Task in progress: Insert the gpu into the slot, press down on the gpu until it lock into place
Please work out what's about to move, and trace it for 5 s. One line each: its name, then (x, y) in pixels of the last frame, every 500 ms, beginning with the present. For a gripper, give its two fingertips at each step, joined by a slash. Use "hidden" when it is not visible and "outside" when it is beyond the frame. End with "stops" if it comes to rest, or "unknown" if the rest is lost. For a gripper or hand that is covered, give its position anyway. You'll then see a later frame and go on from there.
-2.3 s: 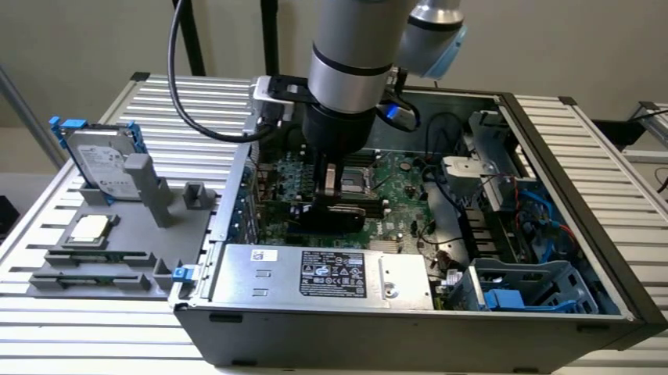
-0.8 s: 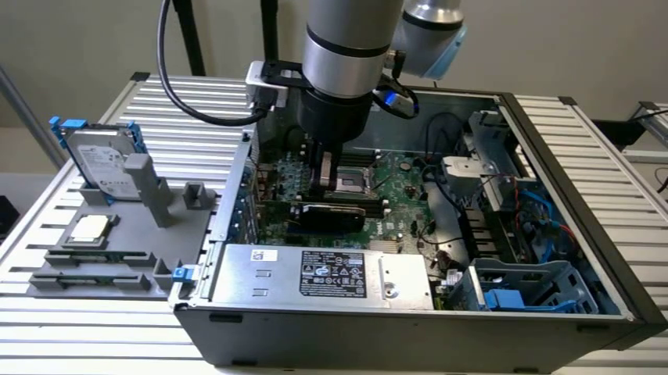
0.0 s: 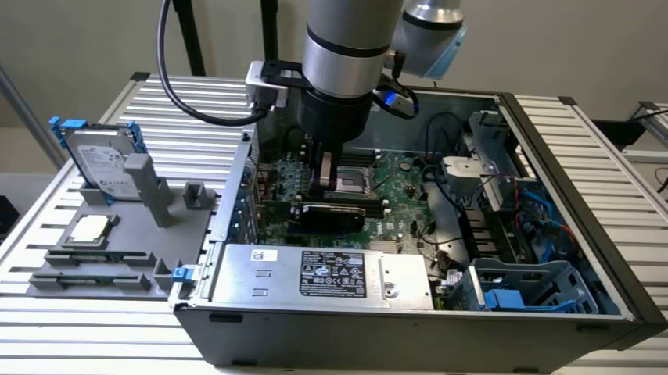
gripper: (316, 192)/(316, 193) (316, 193)/(316, 194) (315, 196)/(315, 196) (313, 199)/(313, 199) (313, 201)/(313, 201) (313, 204)/(313, 204) (313, 202)/(313, 202) (310, 198)/(310, 198) (305, 198)/(305, 198) (297, 197)/(297, 197) (289, 196)/(289, 197)

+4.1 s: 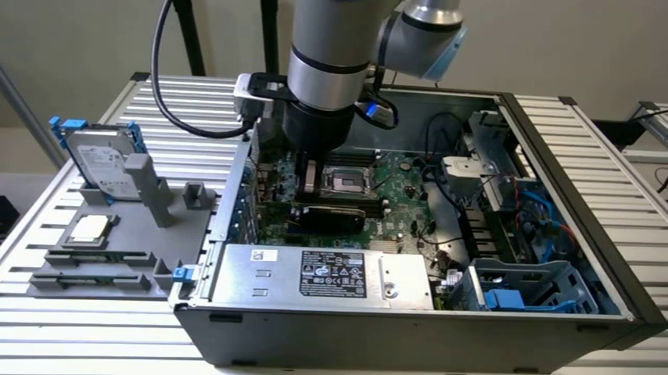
gripper: (303, 198)/(303, 198) (296, 197)/(296, 197) (288, 196)/(288, 197) (281, 195)/(281, 196) (274, 195)/(274, 195) (269, 196)/(269, 196) (264, 196)/(264, 196) (260, 194)/(260, 194) stops

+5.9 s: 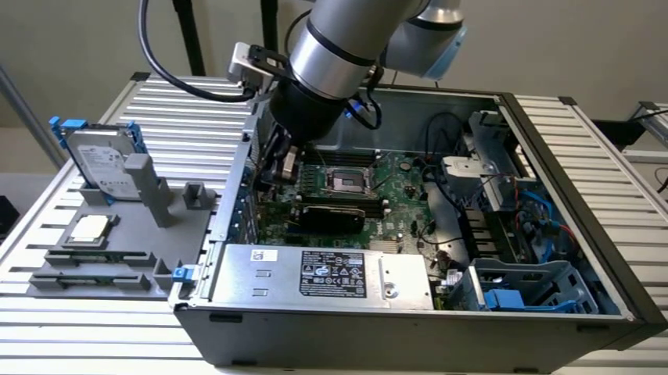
gripper: (261, 188)/(261, 188) (259, 186)/(259, 187) (258, 186)/(258, 187) (260, 187)/(260, 188) (260, 187)/(260, 188) (266, 187)/(266, 188) (275, 189)/(275, 190) (286, 192)/(286, 192) (298, 194)/(298, 195) (309, 196)/(309, 196) (318, 196)/(318, 196)

